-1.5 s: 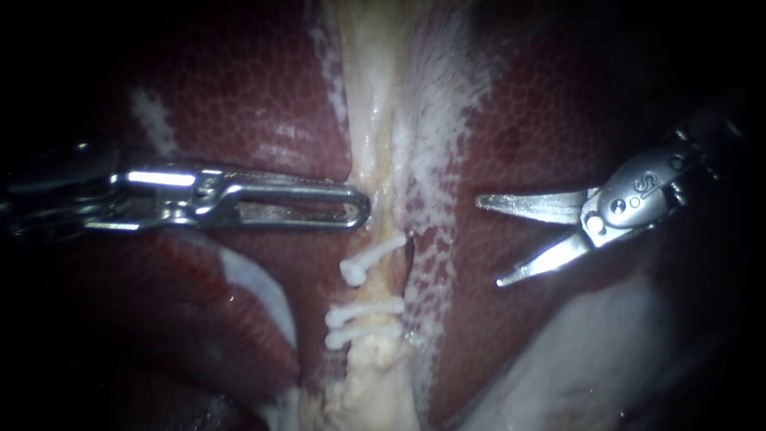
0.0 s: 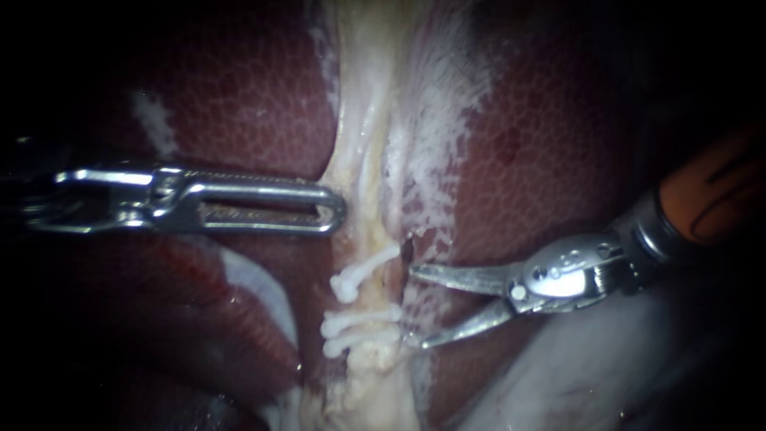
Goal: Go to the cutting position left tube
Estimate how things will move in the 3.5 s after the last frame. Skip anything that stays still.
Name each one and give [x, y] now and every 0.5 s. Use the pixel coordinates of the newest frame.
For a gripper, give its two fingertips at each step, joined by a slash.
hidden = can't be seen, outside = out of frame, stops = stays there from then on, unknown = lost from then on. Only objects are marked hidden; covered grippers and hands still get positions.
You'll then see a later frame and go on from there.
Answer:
pale tissue tube with white clips: [366, 261] [357, 262] [347, 263] [340, 264] stops
left gripper: [346, 212]/[341, 206] [325, 216]/[324, 210] [305, 220]/[307, 214] [289, 224]/[293, 217] stops
right gripper: [409, 271]/[423, 345] [389, 276]/[400, 349] [369, 282]/[377, 353] [351, 287]/[355, 357] [343, 289]/[337, 357] [335, 292]/[319, 357] [327, 295]/[303, 354] [324, 297]/[299, 342]

